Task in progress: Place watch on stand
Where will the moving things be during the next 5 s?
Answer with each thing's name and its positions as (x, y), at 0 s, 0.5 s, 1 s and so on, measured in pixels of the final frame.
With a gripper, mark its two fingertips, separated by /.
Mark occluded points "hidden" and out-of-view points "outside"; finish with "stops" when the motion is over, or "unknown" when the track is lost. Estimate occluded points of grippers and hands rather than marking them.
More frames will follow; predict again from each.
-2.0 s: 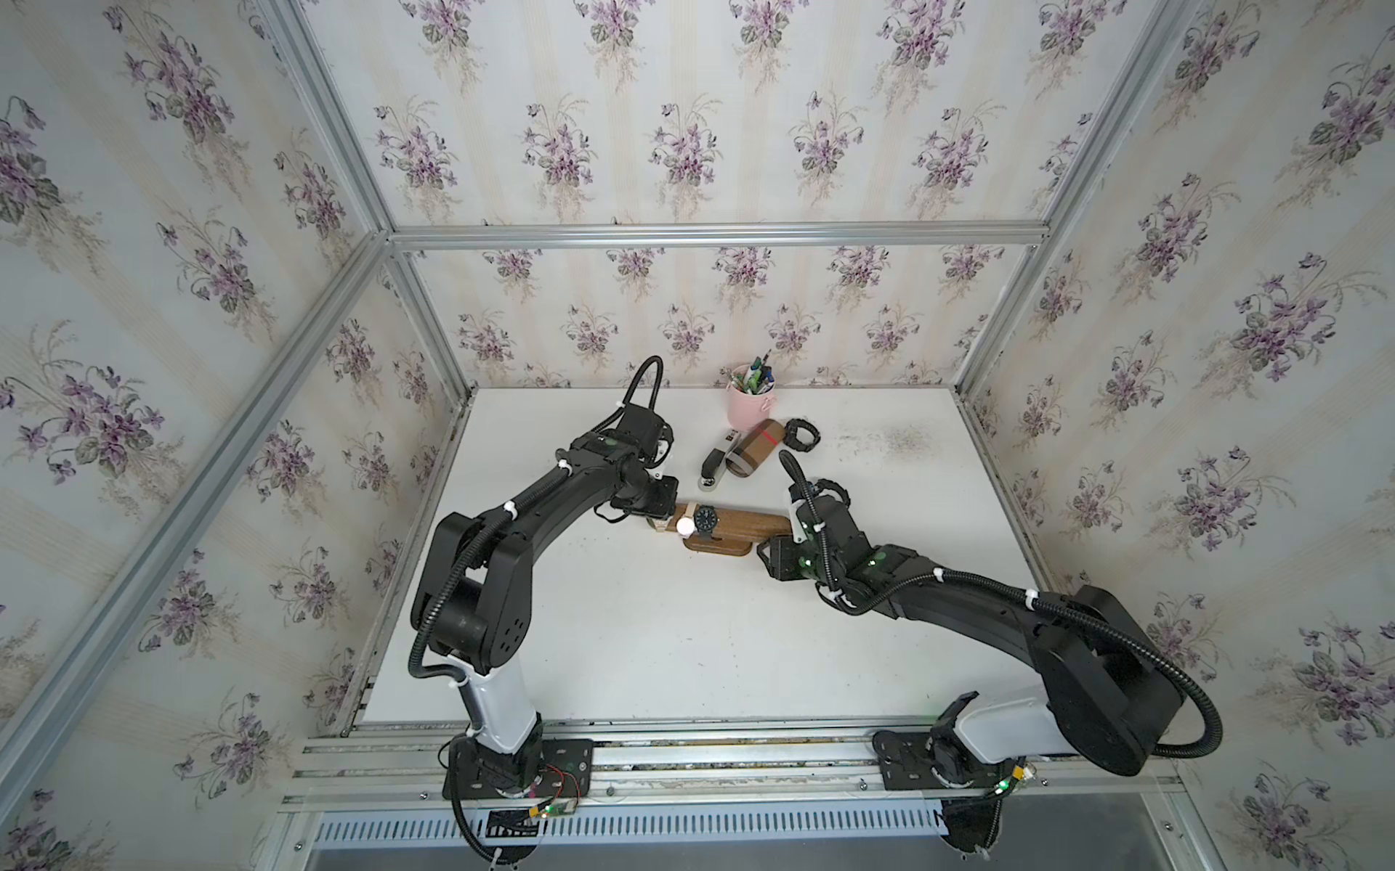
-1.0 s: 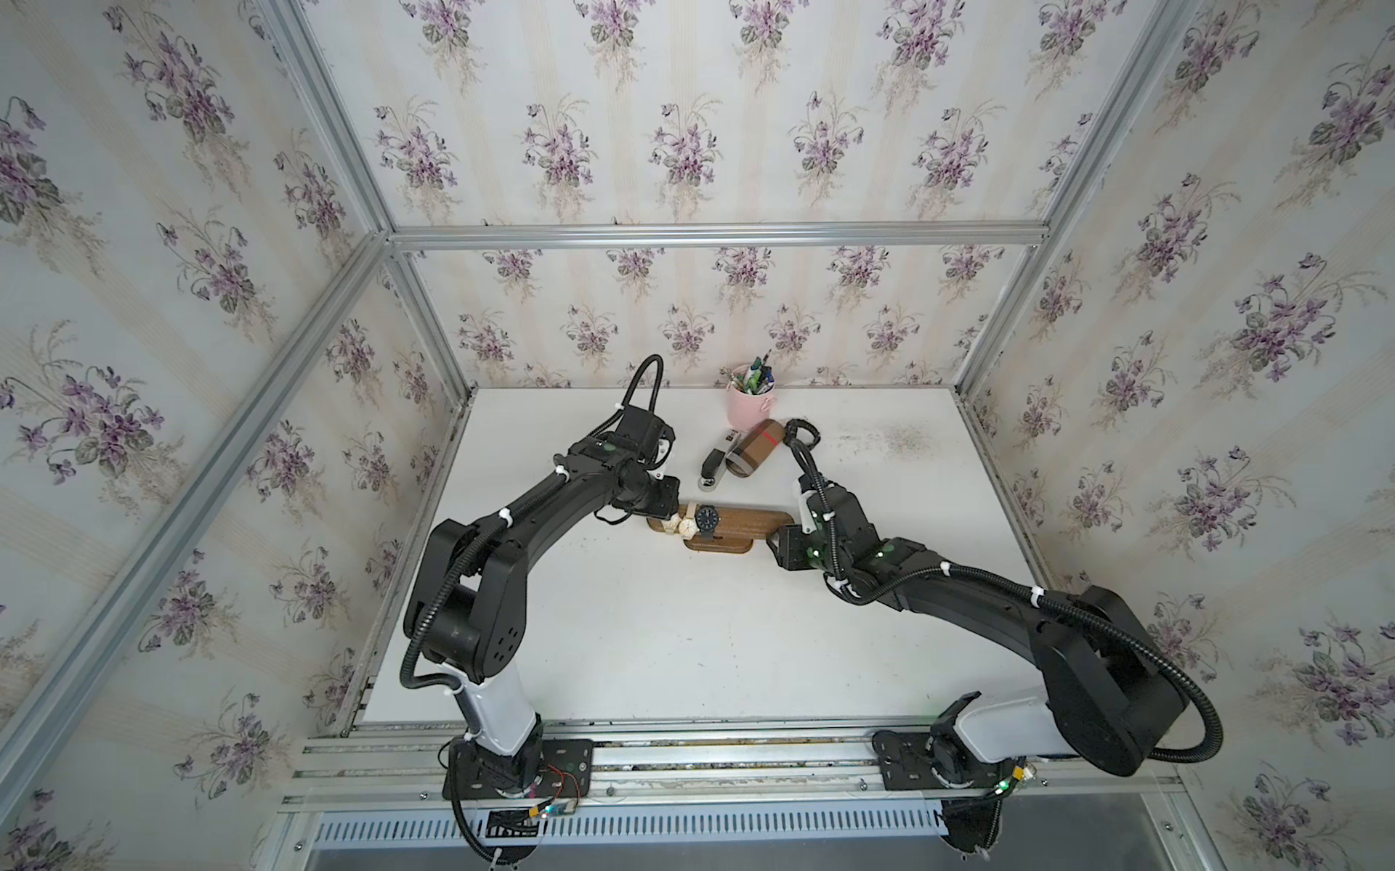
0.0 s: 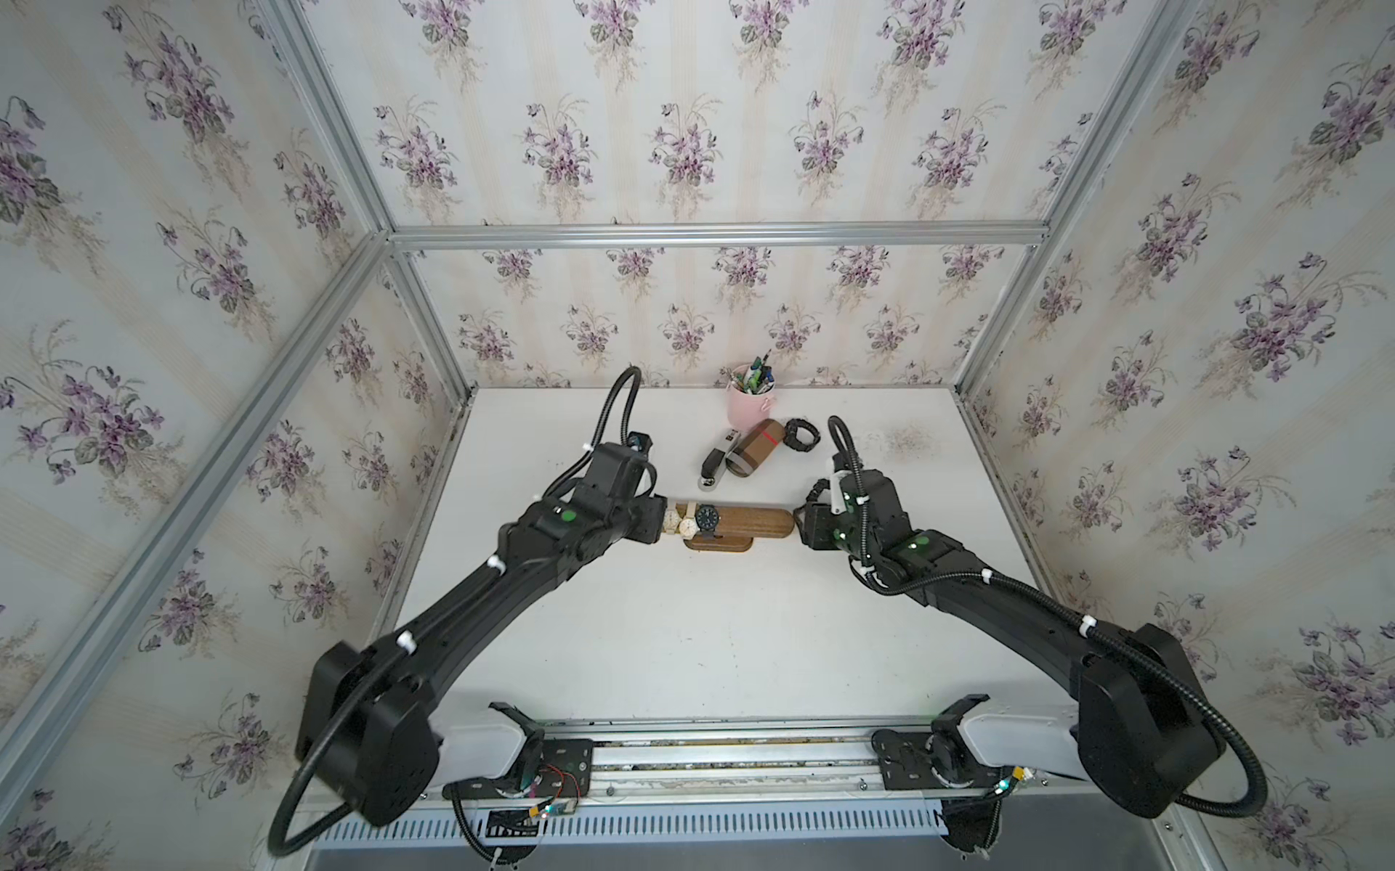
chunky black watch: (800, 433) (800, 433) (800, 433) (801, 434) (807, 439) (811, 449) (792, 471) (776, 497) (769, 508) stops
robot's left gripper: (629, 502)/(663, 510) (567, 520)/(616, 514) (542, 544)/(599, 531) (540, 544)/(597, 531) (540, 546)/(596, 530) (583, 527)/(634, 516) (710, 528)/(754, 542) (747, 532)/(783, 544) (749, 527)/(777, 534) stops
robot's right gripper: (795, 514)/(823, 514) (837, 471)/(863, 478) (818, 431)/(840, 438) (809, 434)/(825, 439) (821, 446)/(823, 446) (829, 449)/(831, 449) (796, 478)/(797, 479) (779, 506)/(780, 508) (777, 515)/(778, 517) stops

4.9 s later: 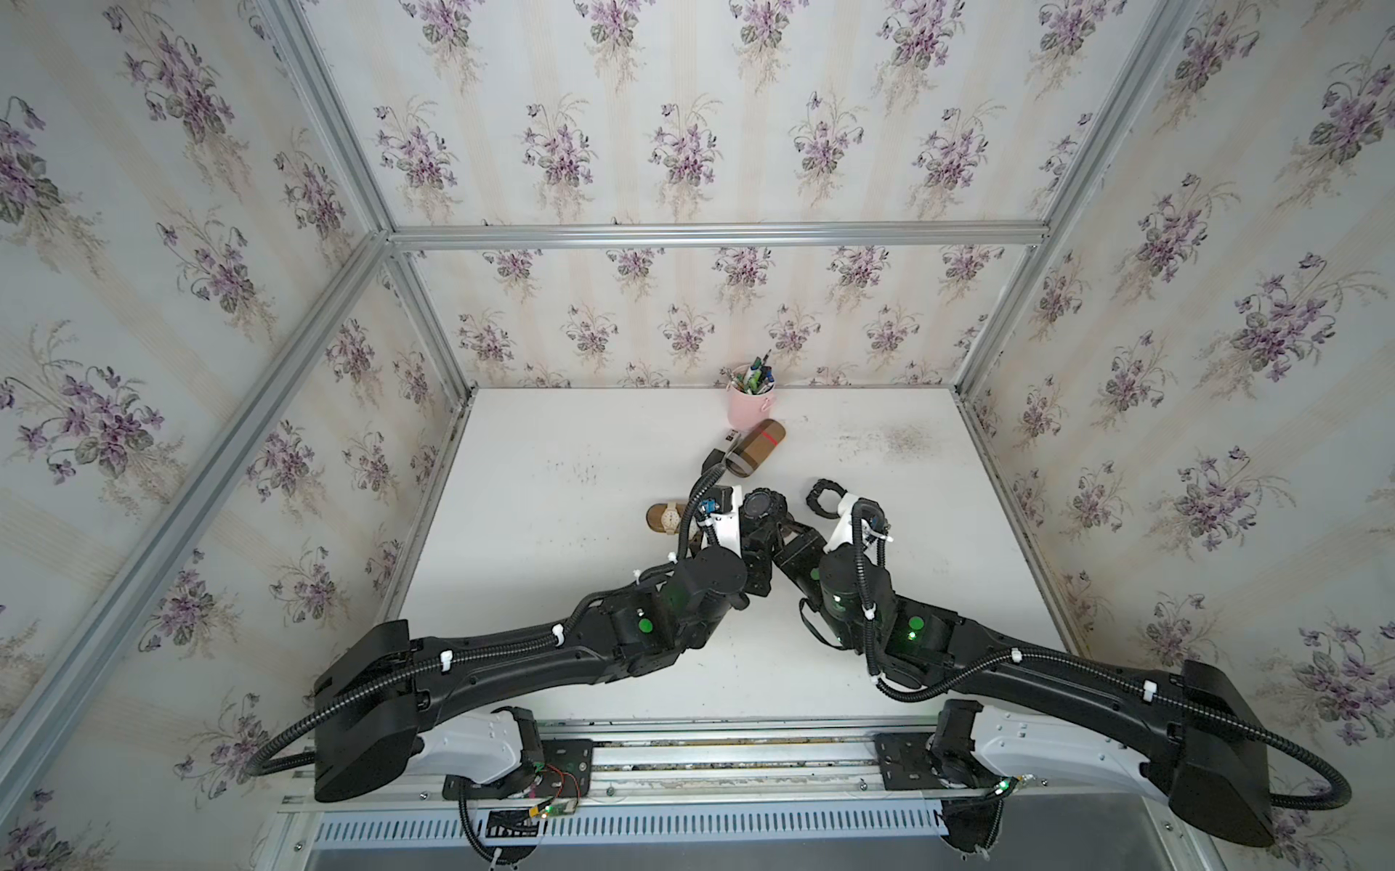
chunky black watch: (763, 512) (758, 512) (752, 510) (753, 535) (757, 554) (758, 557) (772, 533) (772, 517) (770, 514) (738, 512) (739, 536)
robot's left gripper: (749, 522)/(774, 526) (750, 519)/(766, 523) (740, 515)/(754, 523) (746, 541)/(757, 555) (750, 558)/(759, 574) (753, 555)/(765, 579) (740, 527)/(770, 557) (731, 517)/(758, 529) (745, 517)/(750, 518) (715, 507)/(719, 509) (719, 524)/(723, 526)
robot's right gripper: (774, 518)/(775, 520) (777, 512)/(781, 517) (777, 504)/(798, 502) (761, 554)/(782, 531) (762, 570)/(771, 550) (767, 559)/(770, 555) (780, 530)/(781, 529) (781, 519)/(783, 519) (781, 526)/(783, 526) (758, 543)/(787, 535) (758, 563)/(804, 531)

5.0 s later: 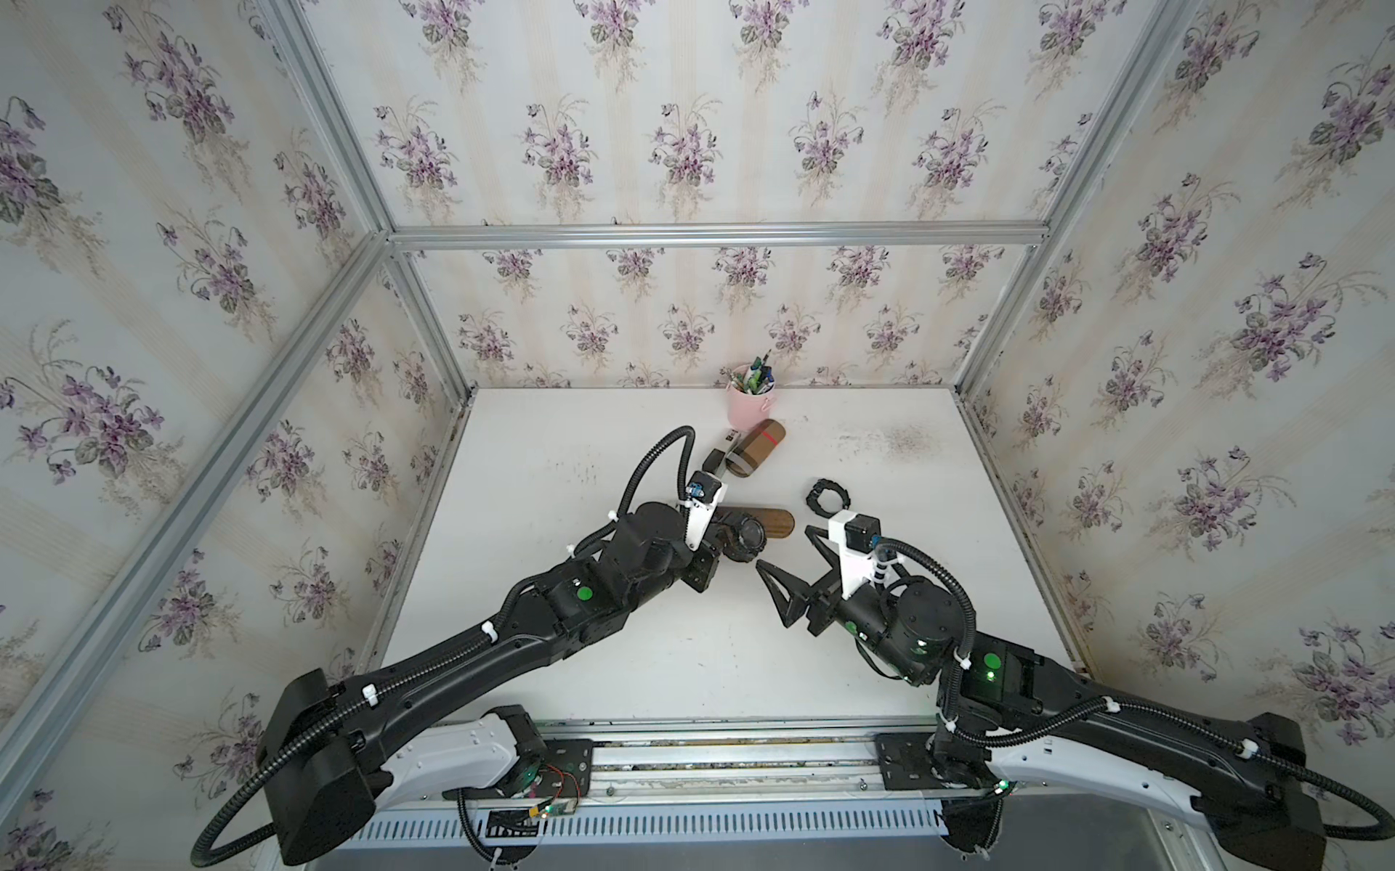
chunky black watch: (739, 536) (754, 555) (754, 555) (769, 543) (795, 526) (818, 523) (811, 526) (800, 523) (777, 521) (752, 520) (750, 519)
robot's left gripper: (719, 524)/(723, 526) (734, 538)/(737, 541) (737, 543)/(740, 546) (733, 539)/(744, 550) (664, 500)/(700, 515) (611, 511)/(651, 505) (630, 509)/(669, 502) (650, 511)/(685, 508) stops
robot's right gripper: (758, 563)/(804, 531) (738, 566)/(779, 536) (743, 565)/(769, 545) (747, 560)/(772, 542) (792, 518)/(818, 511) (807, 518)/(834, 517) (799, 515)/(826, 514) (787, 511)/(814, 510) (770, 509)/(796, 507) (738, 510)/(764, 506) (737, 510)/(766, 506)

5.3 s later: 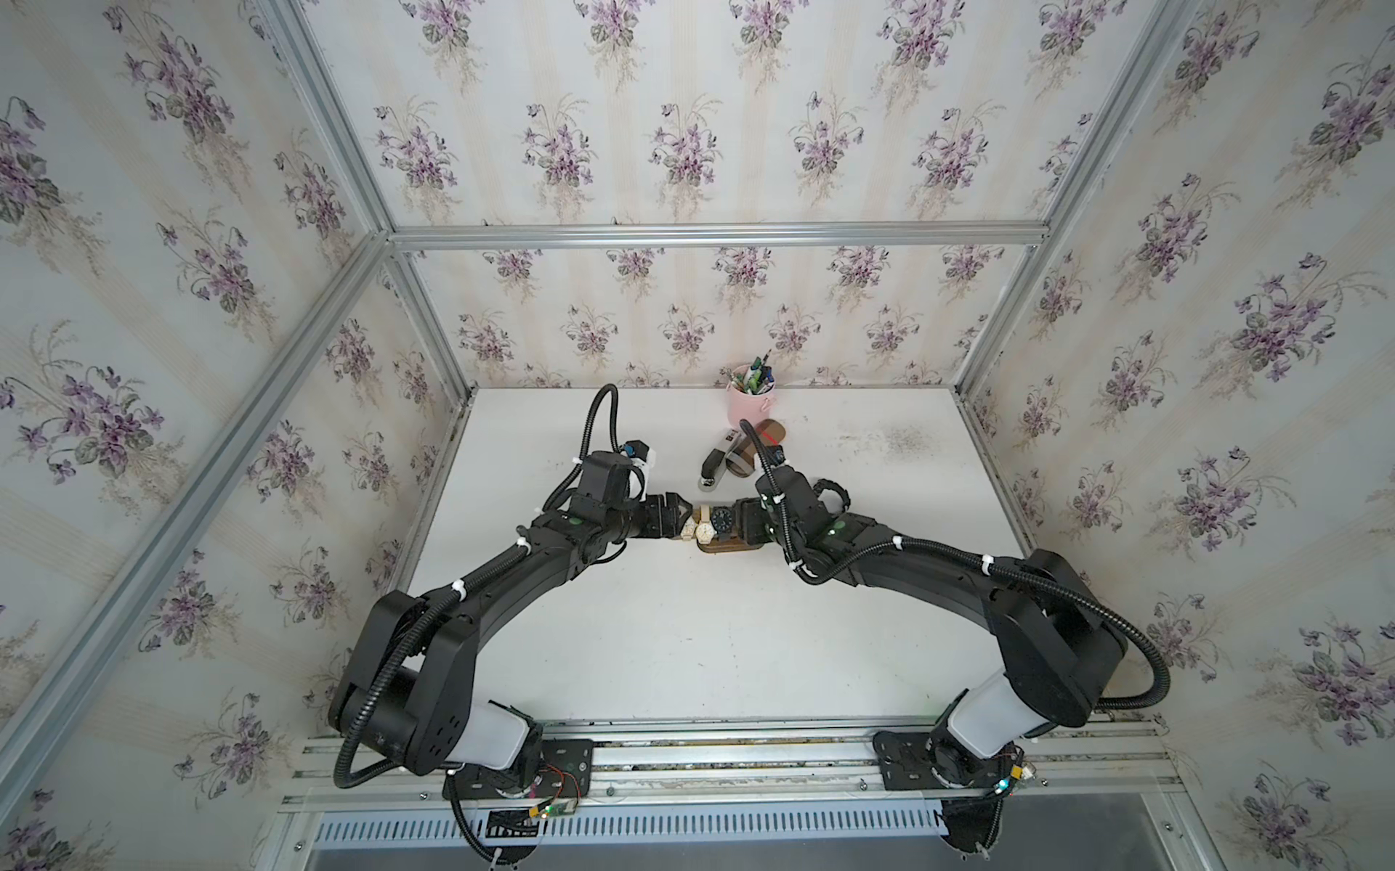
black watch with round glass face: (828, 499) (828, 499) (828, 499) (828, 499) (829, 497) (829, 487) (798, 486) (783, 500) (768, 514) stops
robot's left gripper: (655, 509)/(691, 510) (626, 517)/(668, 517) (590, 523)/(637, 518) (598, 528)/(644, 525) (601, 527)/(647, 524) (612, 515)/(653, 511) (670, 518)/(709, 519) (709, 515)/(743, 521) (743, 520)/(765, 529) (767, 522)/(774, 526) (764, 519)/(767, 520)
robot's right gripper: (735, 508)/(768, 504) (784, 487)/(816, 487) (851, 489)/(877, 497) (842, 495)/(858, 501) (847, 503)/(850, 504) (847, 489)/(849, 490) (811, 482)/(813, 482) (761, 500)/(762, 499) stops

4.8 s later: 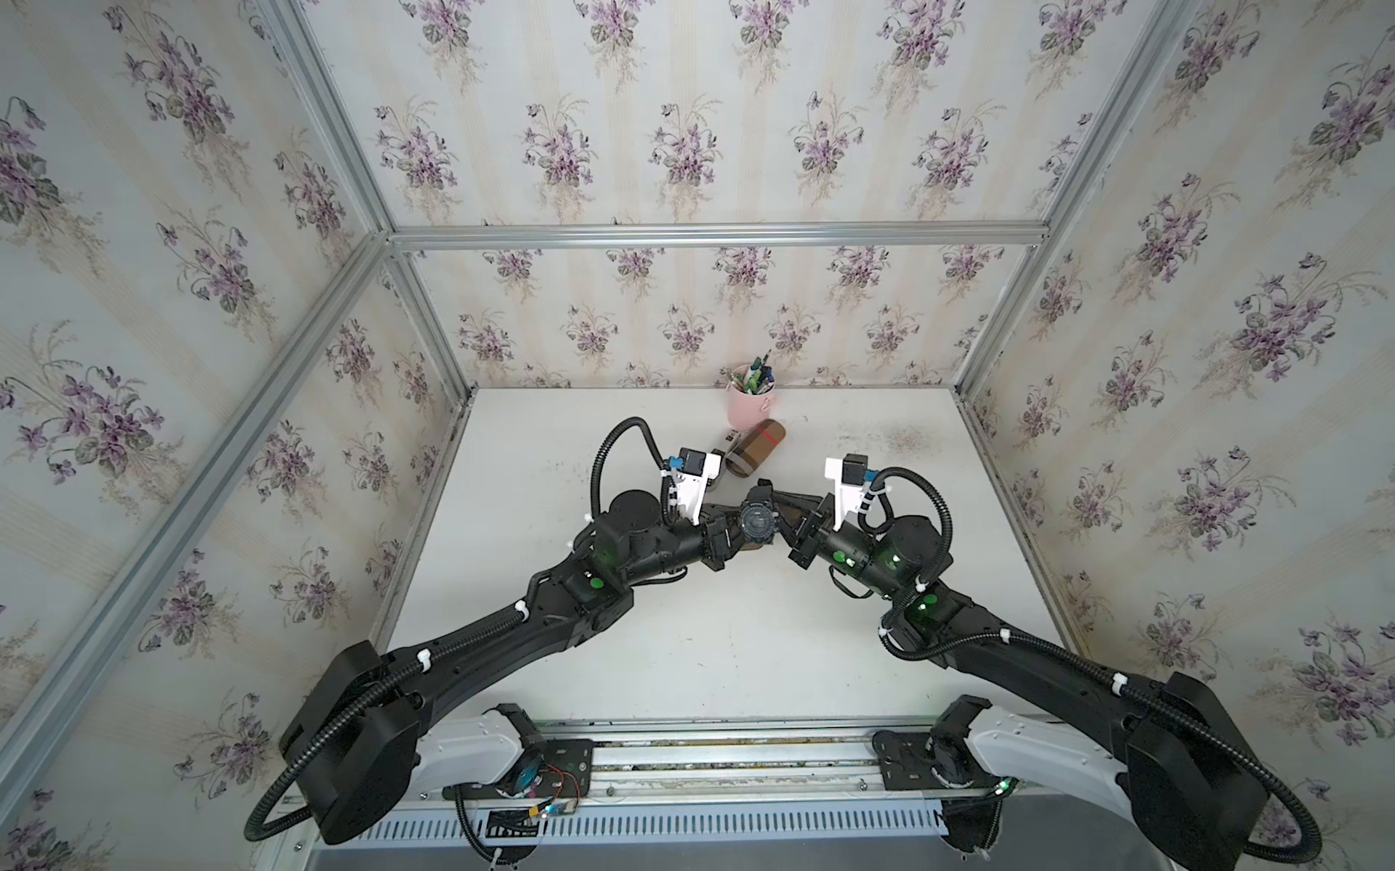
black watch with round glass face: (756, 516) (772, 523) (767, 527) (757, 519) (740, 513) (737, 516) (737, 518) (746, 514) (819, 485) (834, 502) (826, 510)
robot's left gripper: (765, 518)/(768, 519) (766, 525)/(767, 526) (757, 526)/(759, 526) (743, 515)/(745, 516) (720, 511)/(722, 511) (725, 516)/(727, 516) (726, 517)/(729, 517) (717, 517)/(728, 518) (650, 509)/(680, 505) (598, 531)/(634, 516) (627, 528)/(662, 513)
robot's right gripper: (758, 497)/(760, 495) (754, 502)/(760, 496) (754, 510)/(769, 500) (763, 515)/(783, 504) (777, 498)/(812, 495) (731, 521)/(765, 510) (728, 524)/(755, 515) (731, 522)/(755, 513) (807, 482)/(831, 482) (829, 498)/(853, 501) (811, 504)/(834, 506)

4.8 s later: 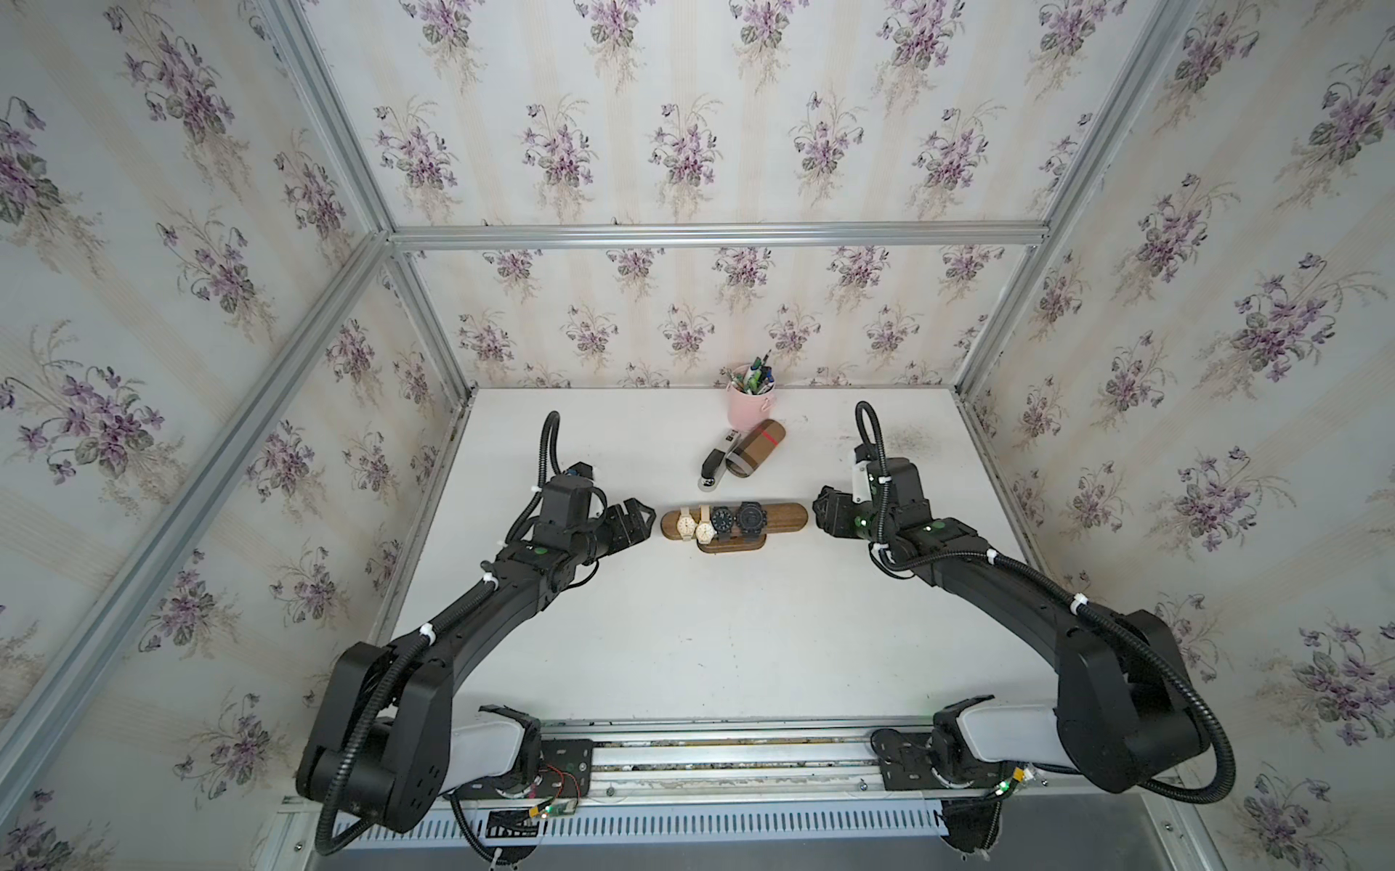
black watch with round glass face: (830, 510) (816, 510) (809, 505) (803, 500) (797, 500) (792, 499) (780, 502) (774, 503) stops
robot's left gripper: (617, 530)/(654, 514) (648, 523)/(678, 510) (659, 521)/(684, 511) (661, 519)/(684, 509) (661, 518)/(684, 509) (639, 533)/(665, 523) (647, 531)/(664, 525) (648, 530)/(667, 523) (643, 529)/(666, 521) stops
robot's right gripper: (817, 505)/(841, 507) (801, 506)/(823, 507) (790, 503)/(813, 502) (790, 497)/(814, 496) (782, 501)/(806, 498) (781, 500)/(804, 496) (766, 504)/(789, 498) (761, 508)/(791, 499) (764, 501)/(792, 493) (776, 505)/(797, 501) (771, 497)/(785, 494)

